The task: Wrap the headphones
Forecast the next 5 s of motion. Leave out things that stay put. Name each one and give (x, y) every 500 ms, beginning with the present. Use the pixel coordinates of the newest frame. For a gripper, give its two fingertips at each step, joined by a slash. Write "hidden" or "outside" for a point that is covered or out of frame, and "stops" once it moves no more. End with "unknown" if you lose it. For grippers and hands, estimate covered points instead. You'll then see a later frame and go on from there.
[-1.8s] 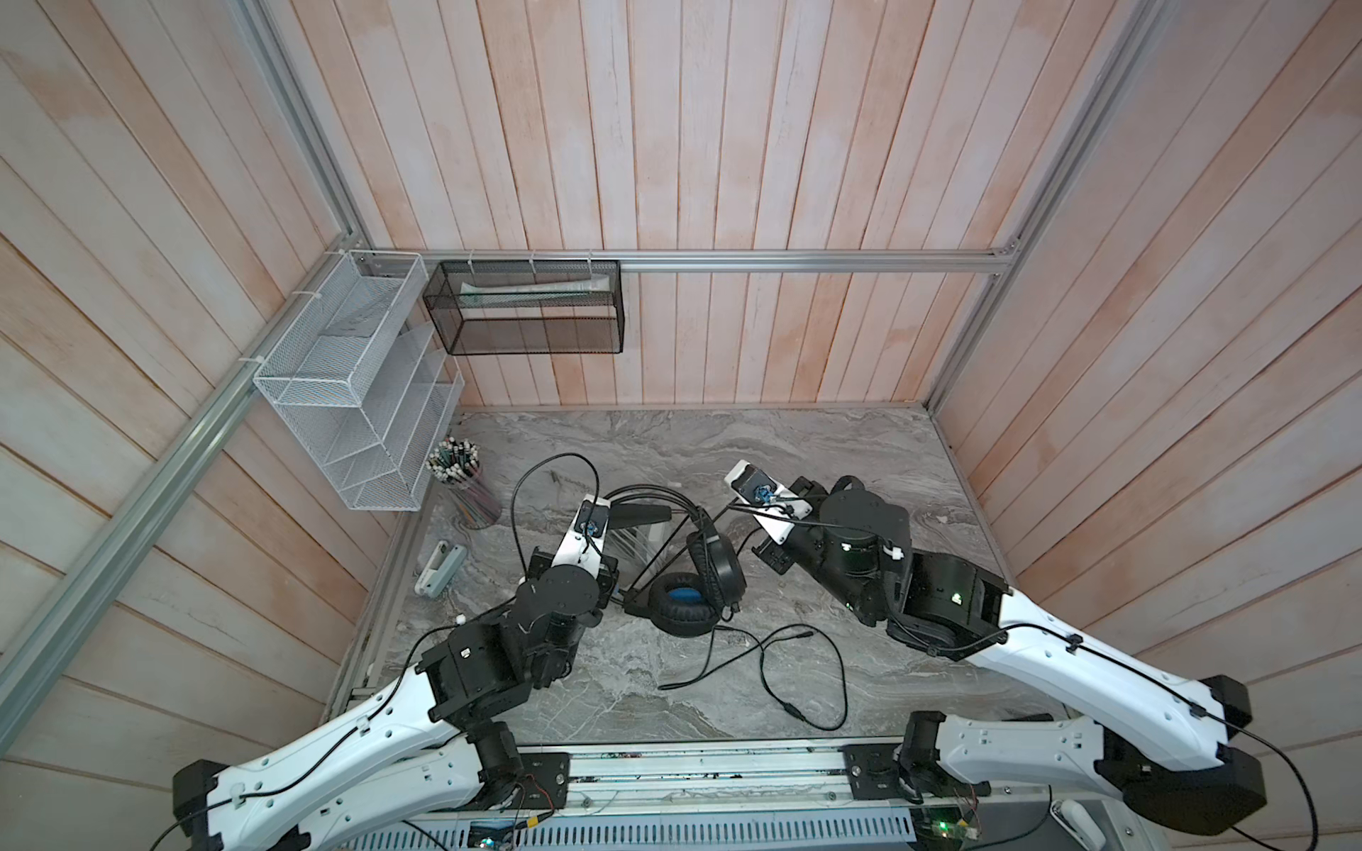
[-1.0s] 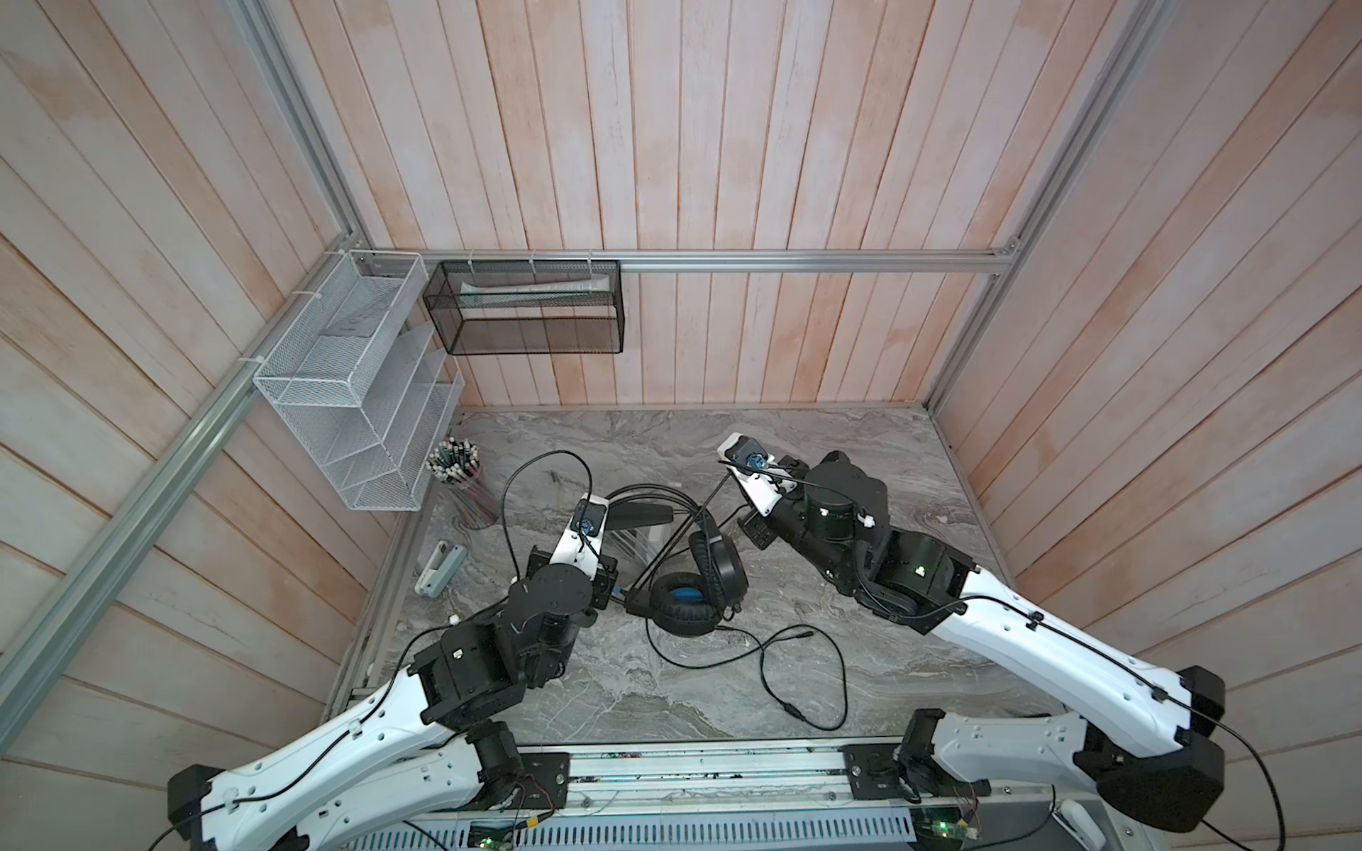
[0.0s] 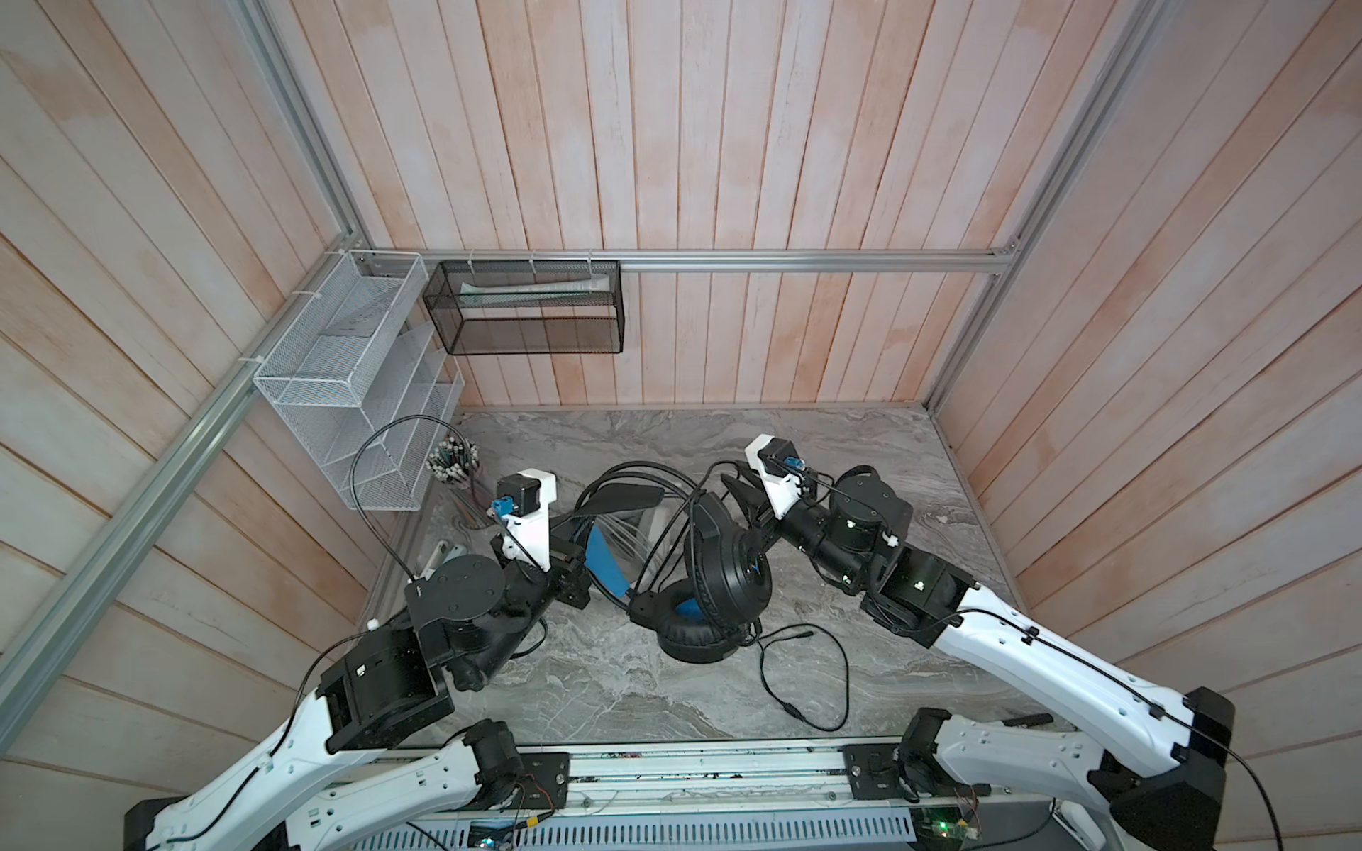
black and blue wired headphones: (687, 566) (687, 553) (685, 538) (677, 519) (672, 510) (668, 496) (655, 472) (632, 468) (640, 506) (657, 536) (665, 541)
left gripper: (585, 538)/(587, 553) (577, 525)/(579, 540) (575, 515)/(577, 530) (568, 504)/(570, 519) (565, 499)/(567, 513) (564, 494)/(566, 509) (558, 486)/(562, 501) (552, 497)/(558, 507) (574, 536)/(582, 543) (598, 564)/(606, 571) (609, 570)/(618, 576)
right gripper: (721, 481)/(726, 474) (713, 485)/(717, 479) (707, 513)/(711, 506) (705, 537)/(709, 530) (703, 546)/(707, 540) (658, 580)/(661, 574) (605, 629)/(607, 622) (600, 644)/(603, 638) (630, 606)/(634, 600) (644, 583)/(648, 576) (645, 563)/(649, 557)

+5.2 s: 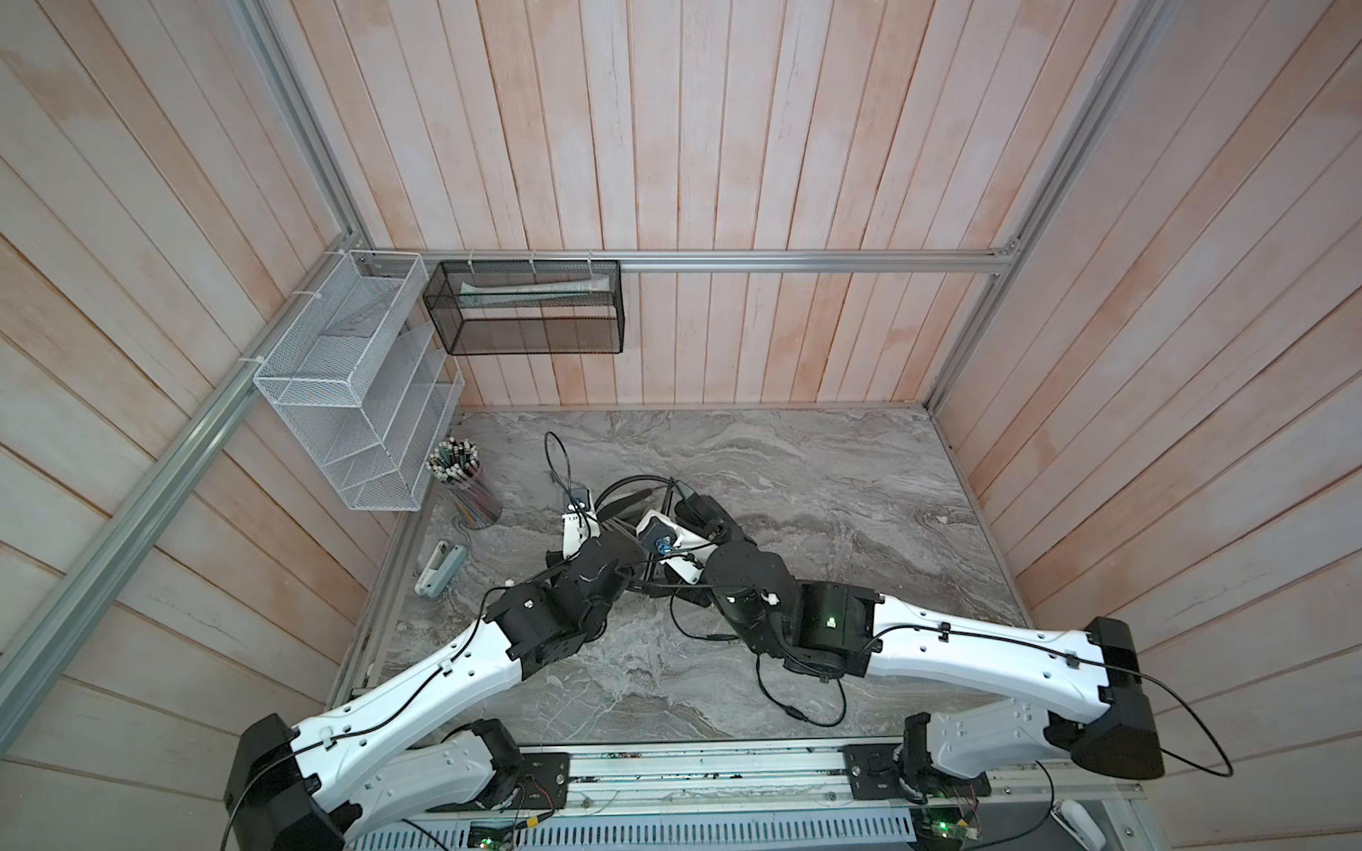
black and blue wired headphones: (666, 538) (673, 562) (683, 565) (687, 566) (687, 566) (688, 557) (691, 535) (694, 509) (697, 468) (698, 451) (698, 451)
left gripper: (611, 568)/(619, 574) (613, 587)/(621, 594) (624, 589)/(632, 595) (623, 586)/(631, 593) (615, 582)/(622, 590) (606, 567)/(611, 577) (597, 538)/(601, 552) (593, 509)/(597, 524) (586, 469)/(590, 484) (584, 453)/(589, 468) (585, 453)/(589, 468)
right gripper: (645, 553)/(649, 547) (670, 517)/(675, 513) (690, 490)/(694, 485) (703, 476)/(707, 472) (712, 471)/(716, 467) (716, 468)/(721, 463) (714, 480)/(719, 474) (713, 509)/(717, 503) (710, 528)/(714, 522) (711, 544)/(715, 537) (708, 547)/(712, 540)

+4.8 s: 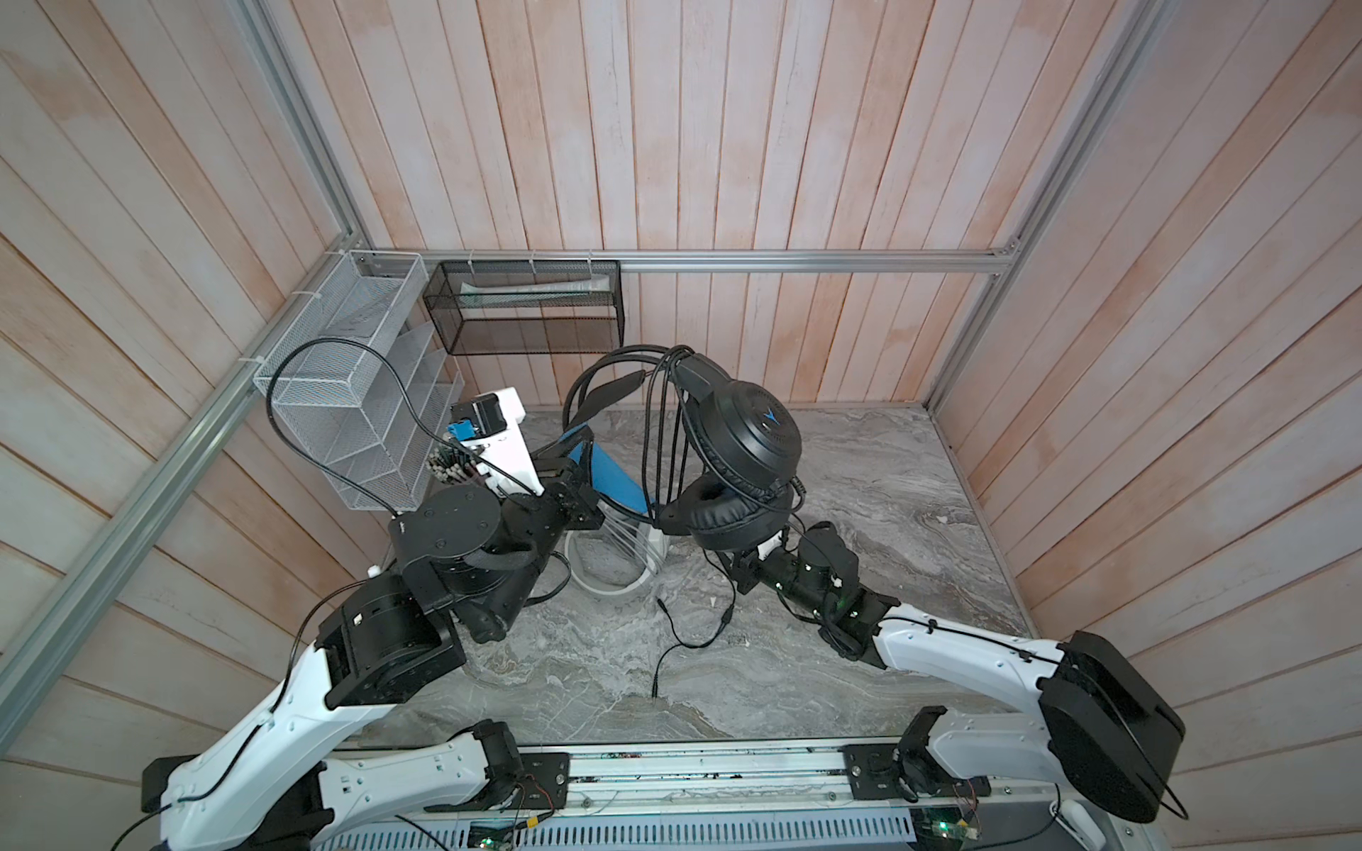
black and blue wired headphones: (698, 451) (698, 451) (697, 449) (690, 431) (675, 409) (657, 405) (646, 430) (665, 494) (673, 543) (671, 558) (675, 561)
left gripper: (585, 453)/(589, 468) (585, 453)/(589, 468) (585, 452)/(589, 467) (585, 445)/(589, 459) (584, 437)/(588, 450) (578, 440)/(582, 451) (578, 464)/(584, 473) (607, 521)/(615, 528) (623, 567)/(631, 574) (621, 583)/(629, 590) (621, 587)/(630, 593)
right gripper: (711, 549)/(715, 543) (703, 543)/(707, 537) (691, 539)/(695, 532) (662, 561)/(666, 554) (636, 604)/(638, 598) (618, 636)/(621, 630) (618, 639)/(622, 633) (653, 594)/(658, 588) (684, 562)/(689, 556) (694, 548)/(698, 541) (700, 532)/(704, 525)

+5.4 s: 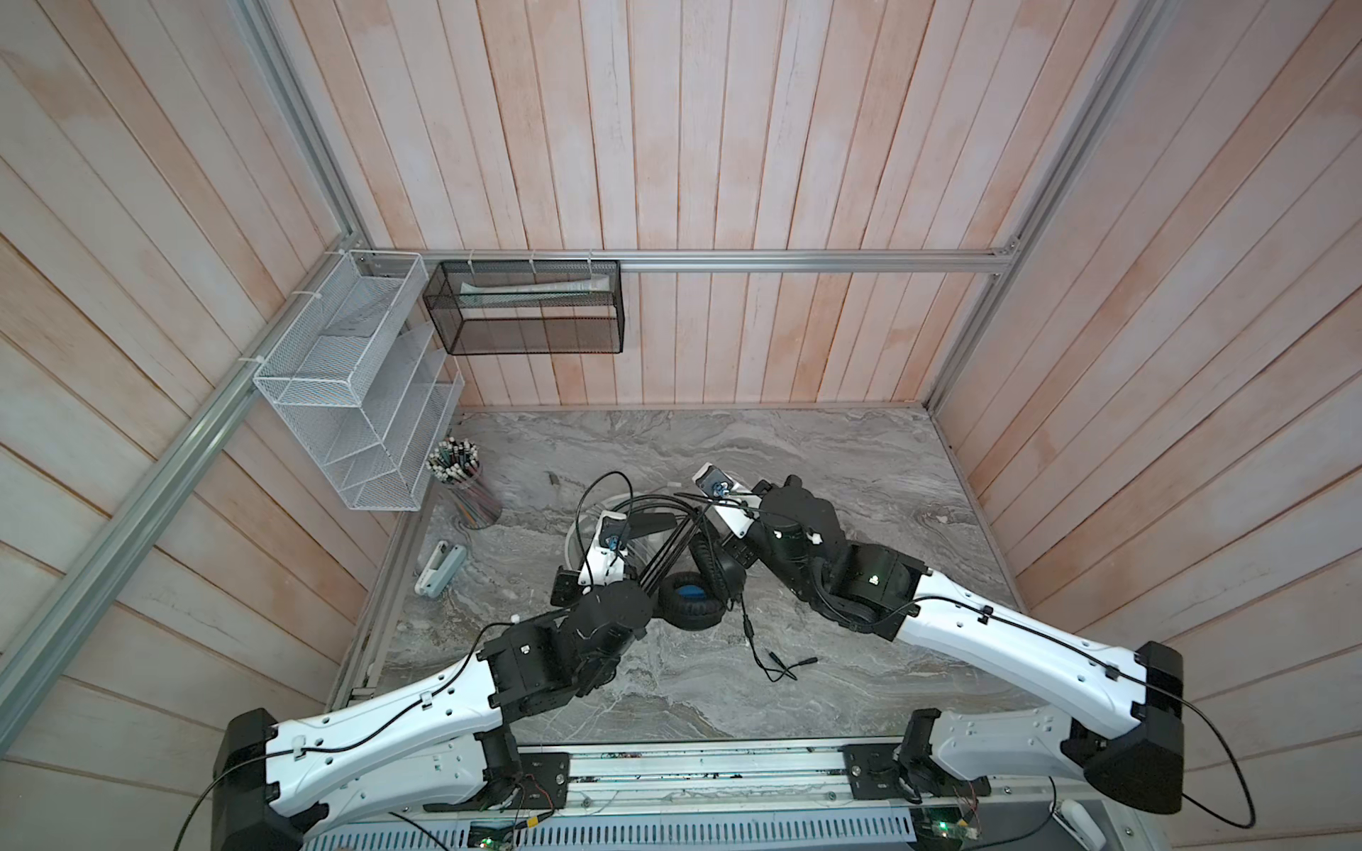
black and blue wired headphones: (681, 564) (681, 564) (670, 570) (657, 585) (667, 578) (691, 574) (717, 564) (724, 528) (725, 508) (724, 500) (721, 495)
left gripper: (624, 589)/(632, 596) (619, 589)/(628, 595) (607, 590)/(615, 597) (587, 600)/(596, 606) (588, 584)/(595, 594) (599, 560)/(603, 573) (614, 533)/(616, 548) (613, 502)/(615, 517) (610, 486)/(612, 501) stops
right gripper: (709, 517)/(713, 511) (711, 508)/(715, 502) (715, 491)/(719, 486) (731, 470)/(735, 466) (722, 470)/(726, 466) (719, 476)/(723, 471) (721, 488)/(725, 482) (726, 511)/(730, 505) (729, 531)/(733, 525) (731, 548)/(735, 541) (729, 560)/(733, 554)

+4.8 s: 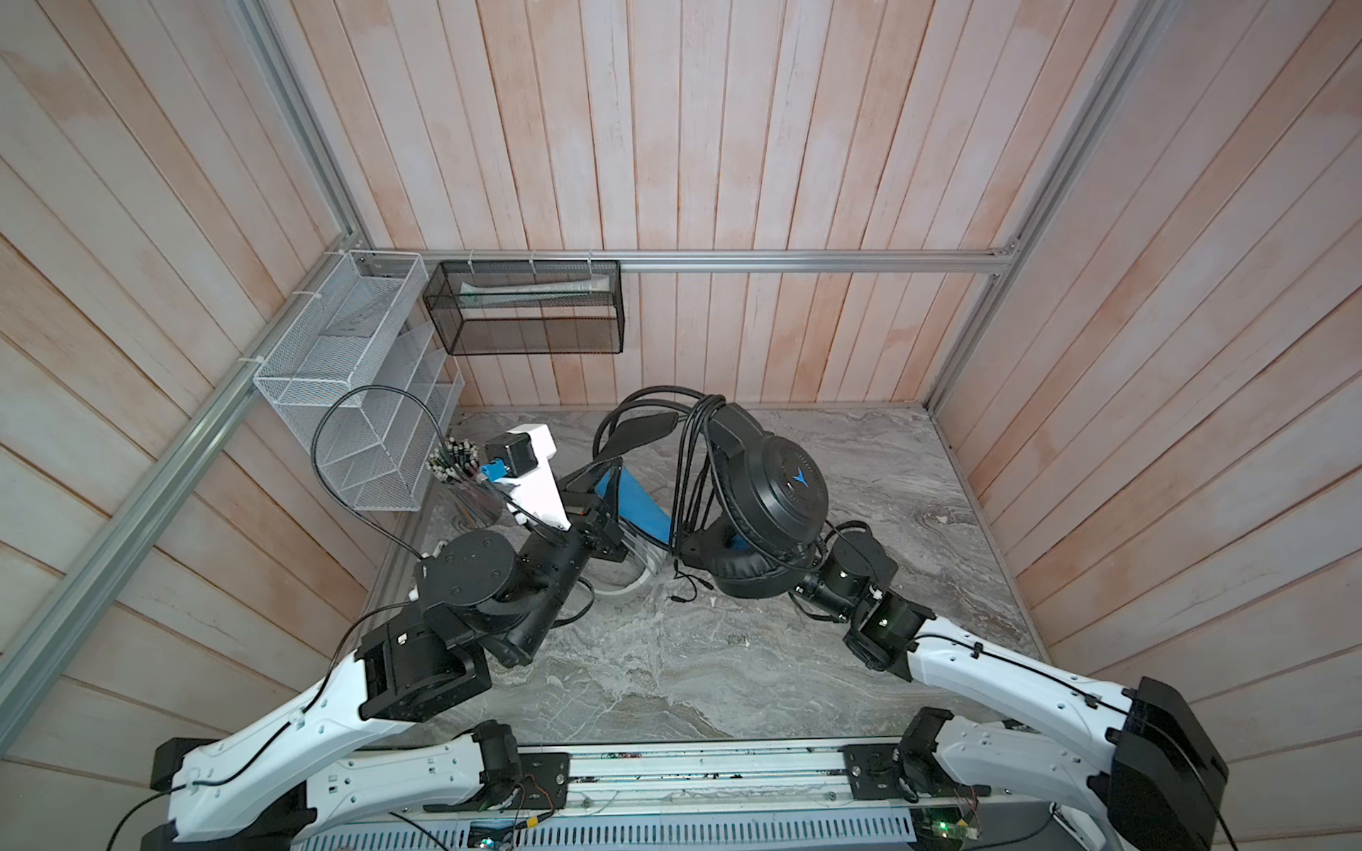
black and blue wired headphones: (723, 496) (716, 495) (709, 494) (708, 494) (707, 494) (710, 493) (720, 485) (710, 453) (691, 434) (675, 434) (667, 475)
left gripper: (606, 479)/(609, 494) (598, 480)/(600, 495) (589, 481)/(592, 496) (589, 481)/(592, 496) (589, 481)/(592, 496) (596, 483)/(598, 498) (614, 481)/(616, 496) (614, 460)/(617, 474) (606, 453)/(611, 465) (600, 464)/(606, 475) (603, 503)/(610, 512)
right gripper: (732, 557)/(736, 551) (725, 565)/(729, 558) (717, 572)/(721, 566) (704, 573)/(708, 567) (689, 574)/(694, 568) (678, 577)/(681, 571) (656, 581)/(658, 574) (656, 582)/(658, 575) (652, 588)/(654, 582) (642, 601)/(646, 595) (649, 587)/(653, 581)

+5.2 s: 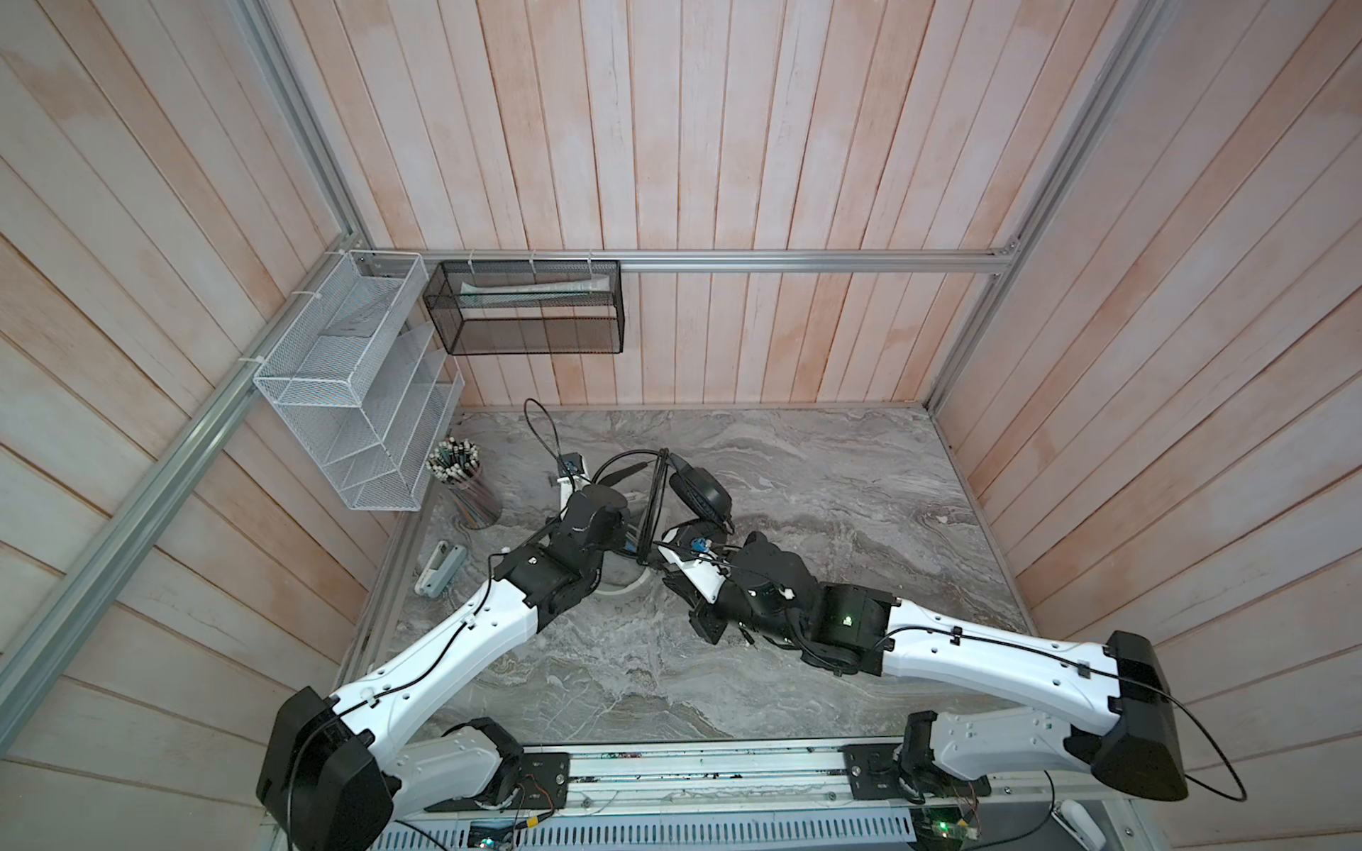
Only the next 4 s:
black and blue wired headphones: (666, 506) (683, 548) (690, 570) (686, 578) (693, 591) (700, 593) (701, 594) stops
left gripper: (606, 530)/(615, 538) (630, 572)/(639, 579) (640, 593)/(649, 600) (635, 599)/(643, 606) (639, 610)/(648, 616) (643, 612)/(651, 619) (643, 613)/(651, 619) stops
right gripper: (658, 572)/(662, 566) (668, 576)/(672, 570) (668, 584)/(672, 578) (662, 589)/(667, 582) (664, 601)/(671, 591) (673, 607)/(683, 593) (679, 609)/(689, 593) (682, 608)/(693, 591) (697, 611)/(706, 594)

